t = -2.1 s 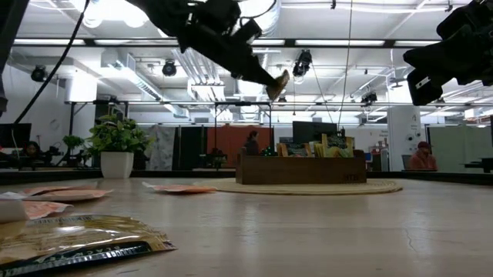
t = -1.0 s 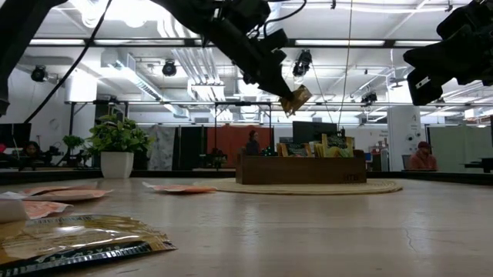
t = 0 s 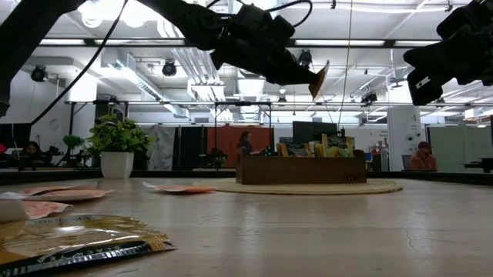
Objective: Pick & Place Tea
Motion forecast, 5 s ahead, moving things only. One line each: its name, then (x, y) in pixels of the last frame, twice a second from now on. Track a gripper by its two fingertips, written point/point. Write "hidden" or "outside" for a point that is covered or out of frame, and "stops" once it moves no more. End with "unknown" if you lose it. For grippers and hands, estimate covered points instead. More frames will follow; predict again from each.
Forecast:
gold and orange tea packet: (319, 80) (317, 59) (280, 12) hidden hidden hidden hidden hidden hidden hidden hidden
robot's left gripper: (316, 78)/(316, 78) (316, 65)/(316, 65) (281, 6)/(281, 6) outside outside outside outside outside outside outside outside
robot's right gripper: (405, 58)/(405, 58) (405, 58)/(405, 58) (405, 58)/(405, 58) (405, 58)/(405, 58) (401, 60)/(401, 60) (395, 29)/(395, 29) (387, 36)/(387, 36) (382, 0)/(382, 3) outside outside outside

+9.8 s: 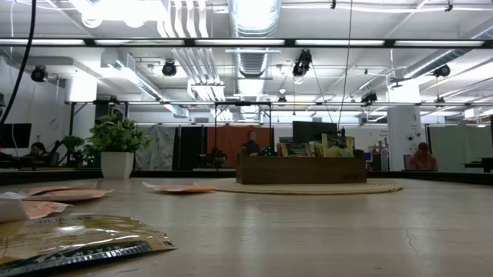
robot's left gripper: outside outside outside outside outside outside outside outside outside (234, 2)/outside (232, 1)/outside
robot's right gripper: outside outside outside outside outside outside outside outside (235, 3)/(235, 4) stops

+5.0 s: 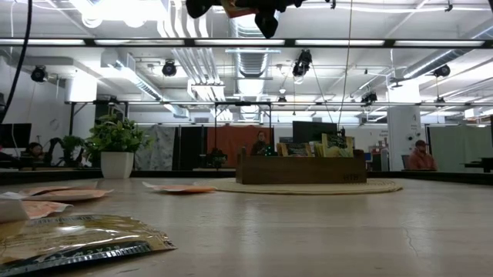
gold and orange tea packet: (240, 2) (240, 1) (247, 16) (255, 32) (270, 65) (285, 99) (300, 133) (301, 139) (302, 145) (302, 150) (303, 154)
robot's left gripper: (232, 1)/outside outside outside (252, 28)/(252, 28) (289, 73)/(289, 73) (294, 119)/(294, 119) (297, 127)/(297, 127) (295, 138)/(295, 138) (296, 140)/(298, 140) (296, 132)/(300, 131) (280, 61)/(283, 57)
robot's right gripper: (237, 5)/(236, 6) (236, 3)/(236, 3) outside outside outside outside outside outside outside outside outside

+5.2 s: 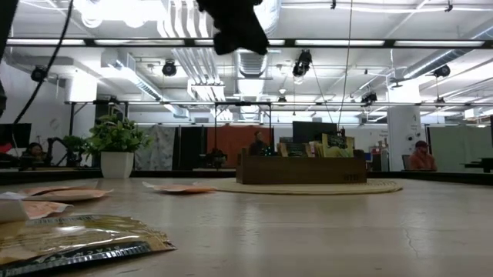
gold black-tea packet: (77, 242) (77, 242) (77, 242) (77, 243) (77, 243) (75, 241) (92, 200) (131, 127) hidden hidden hidden
robot's left gripper: (265, 51)/(266, 46) (213, 29)/(211, 17) (145, 47)/(130, 34) (108, 44)/outside (128, 126)/(10, 97) (107, 227)/outside (62, 233)/(40, 237) (161, 82)/(160, 82) outside outside outside

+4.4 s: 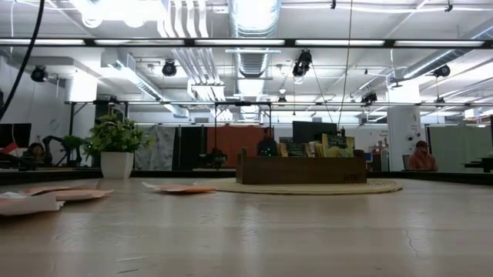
gold black-tea packet: hidden hidden hidden hidden hidden (298, 17) (298, 65) (298, 113) (297, 143) (297, 152) (297, 156)
robot's right gripper: outside outside outside outside outside (303, 4)/(303, 4) (312, 77)/(312, 77) (304, 112)/(304, 112) (299, 132)/(299, 133) (301, 145)/(301, 145) (299, 145)/(299, 147)

